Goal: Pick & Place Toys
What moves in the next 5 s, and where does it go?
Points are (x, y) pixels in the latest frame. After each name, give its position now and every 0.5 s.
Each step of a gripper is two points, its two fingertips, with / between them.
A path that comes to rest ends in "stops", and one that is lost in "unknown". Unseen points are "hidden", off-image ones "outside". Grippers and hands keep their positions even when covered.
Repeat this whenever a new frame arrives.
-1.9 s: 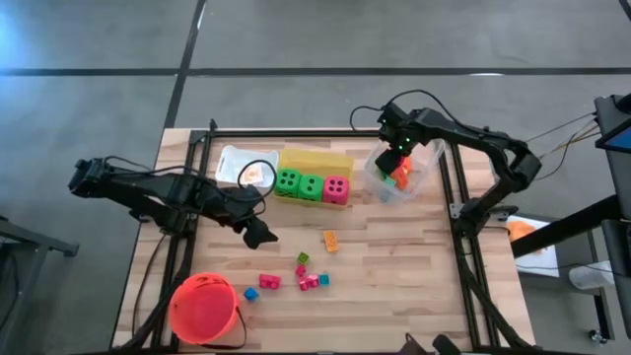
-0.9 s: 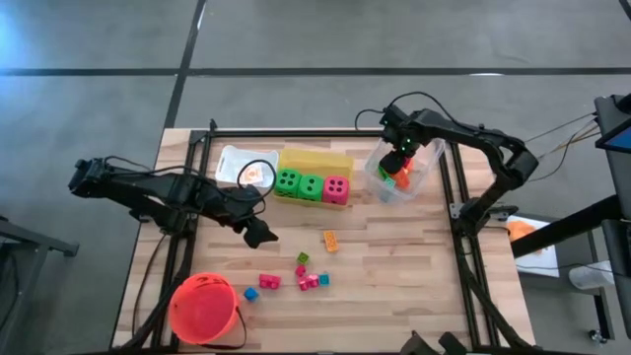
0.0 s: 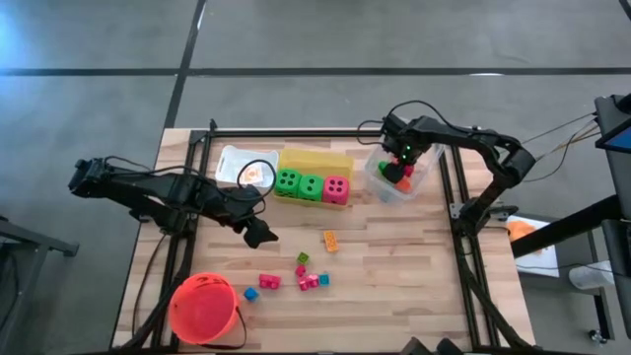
pink building block: (269, 282) (269, 282) (269, 282) (269, 282) (269, 282) (269, 282) hidden (283, 255) (314, 211) (318, 202) (318, 200)
robot's left gripper: (264, 225)/(277, 238) (264, 226)/(277, 238) (272, 242)/(281, 262) (272, 261)/(264, 286) (269, 262)/(266, 287) (271, 265)/(268, 282) (270, 271)/(269, 276) (279, 263)/(279, 263) (319, 221)/(319, 221) (324, 211)/(324, 211) (324, 213)/(324, 213)
robot's right gripper: (396, 174)/(404, 164) (394, 173)/(406, 160) (395, 174)/(408, 160) (393, 180)/(406, 165) (388, 185)/(401, 171) (386, 189)/(399, 174) (381, 198)/(392, 182) (363, 223)/(365, 202) (333, 213)/(338, 194) (311, 208)/(318, 188) (308, 203)/(313, 190)

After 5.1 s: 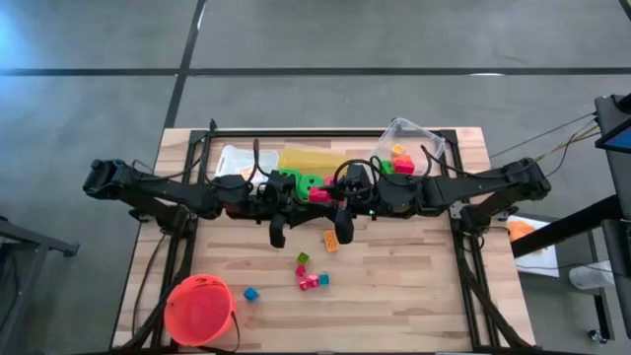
pink building block: (318, 200) (318, 201) (317, 201) (317, 202) (345, 181) (372, 160) (382, 166) (393, 172) (398, 177) stops
robot's left gripper: (324, 212)/(324, 212) (324, 212)/(324, 213) (325, 209)/(322, 223) (325, 209)/(321, 227) (321, 221)/(319, 234) (298, 224)/(307, 237) (291, 225)/(302, 238) stops
robot's right gripper: (308, 202)/(312, 191) (309, 202)/(311, 194) (309, 203)/(311, 195) (311, 206)/(312, 198) (321, 202)/(322, 195) (362, 164)/(366, 159) (395, 155)/(400, 151) (395, 168)/(400, 164) (390, 175)/(395, 171) (389, 177)/(393, 173) (385, 178)/(395, 168)

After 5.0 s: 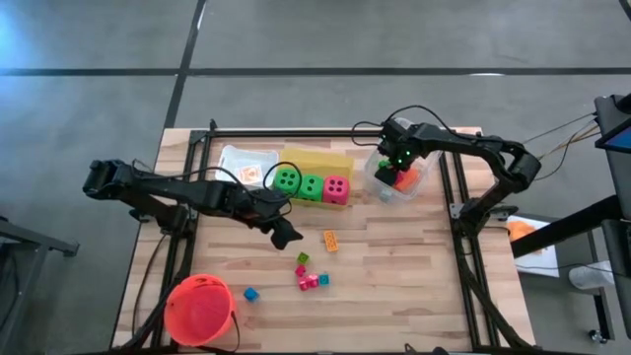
small green building block: (303, 258) hidden hidden hidden hidden hidden hidden (341, 223) (344, 213) (346, 201) (346, 190)
robot's left gripper: (290, 224)/(301, 237) (290, 232)/(302, 245) (294, 246)/(310, 257) (292, 248)/(308, 261) (292, 247)/(307, 261) (295, 250)/(302, 259) (296, 253)/(300, 258) (319, 236)/(322, 240) (349, 208)/(349, 210) (347, 203)/(346, 205) (347, 190)/(347, 192)
robot's right gripper: (385, 178)/(395, 168) (388, 180)/(399, 170) (391, 174)/(404, 166) (390, 180)/(401, 171) (386, 184)/(398, 175) (386, 185)/(398, 175) (385, 190)/(396, 180) (366, 211)/(367, 192) (352, 207)/(357, 181) (358, 211)/(361, 185) (341, 208)/(345, 181)

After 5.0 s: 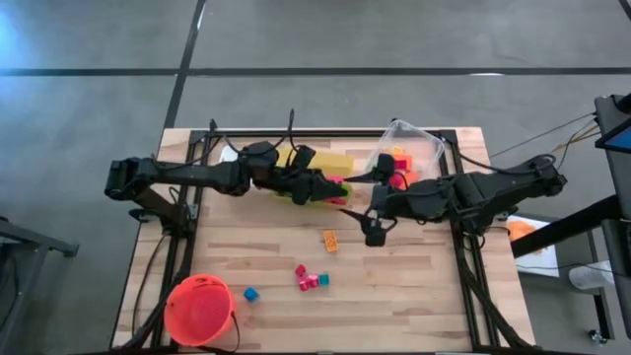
small green building block: (346, 190) (345, 189) (346, 189) (349, 181) (357, 171) hidden hidden hidden hidden hidden hidden
robot's left gripper: (347, 190)/(347, 192) (347, 189)/(346, 191) (347, 189)/(344, 190) (348, 191)/(339, 194) (331, 216)/(334, 223) (282, 242)/(291, 259) (249, 254)/(261, 273) (245, 258)/(257, 278) (244, 261)/(256, 280) stops
robot's right gripper: (341, 208)/(345, 181) (333, 199)/(337, 181) (335, 192)/(338, 181) (336, 188)/(339, 177) (352, 170)/(355, 161) (380, 172)/(384, 166) (391, 182)/(395, 177) (387, 185)/(392, 180) (390, 172)/(395, 168) stops

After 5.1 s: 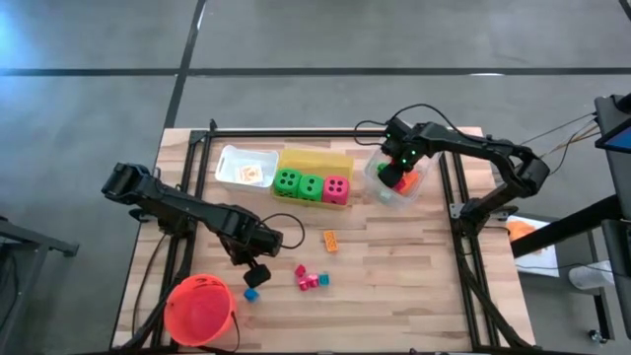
blue building block: (250, 294) (250, 294) (250, 294) (250, 294) (250, 294) (250, 294) (250, 294) hidden hidden hidden (332, 217)
robot's left gripper: (242, 265)/(254, 284) (242, 264)/(254, 284) (240, 266)/(253, 286) (241, 275)/(251, 298) (248, 279)/(256, 302) (247, 285)/(253, 303) (249, 290)/(253, 302) (250, 293)/(252, 298) (256, 286)/(258, 291) (267, 267)/(269, 272) (322, 218)/(323, 220)
robot's right gripper: (391, 177)/(395, 172) (389, 179)/(398, 170) (387, 177)/(400, 164) (384, 170)/(397, 157) (386, 171)/(399, 158) (387, 172)/(400, 158) (389, 169)/(402, 155) (389, 167)/(403, 154) (389, 168)/(402, 153) (389, 180)/(398, 164) (369, 192)/(369, 166)

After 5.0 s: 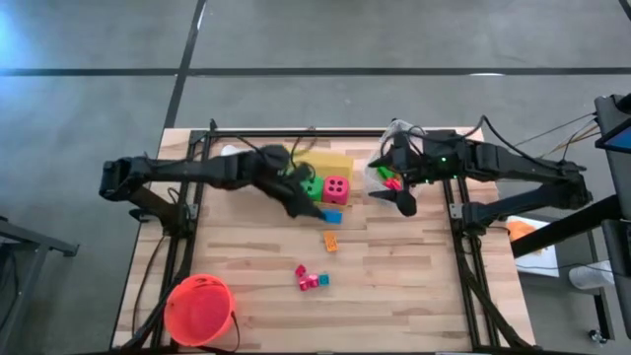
blue building block: (332, 217) (342, 177) (344, 167) (344, 166) (344, 166) (351, 165) (375, 154) (396, 142) hidden hidden hidden
robot's left gripper: (322, 218)/(323, 220) (336, 172)/(336, 173) (337, 168)/(336, 169) (337, 168)/(336, 168) (337, 167)/(336, 168) (339, 166)/(334, 167) (335, 183)/(336, 183) (321, 206)/(329, 207) (322, 219)/(328, 224) stops
robot's right gripper: (369, 192)/(369, 166) (357, 183)/(357, 155) (341, 183)/(340, 154) (338, 180)/(337, 159) (337, 174)/(336, 164) (340, 177)/(340, 167) (370, 154)/(372, 146) (395, 153)/(400, 149) (396, 170)/(400, 165) (391, 176)/(395, 171) (392, 180)/(396, 175)

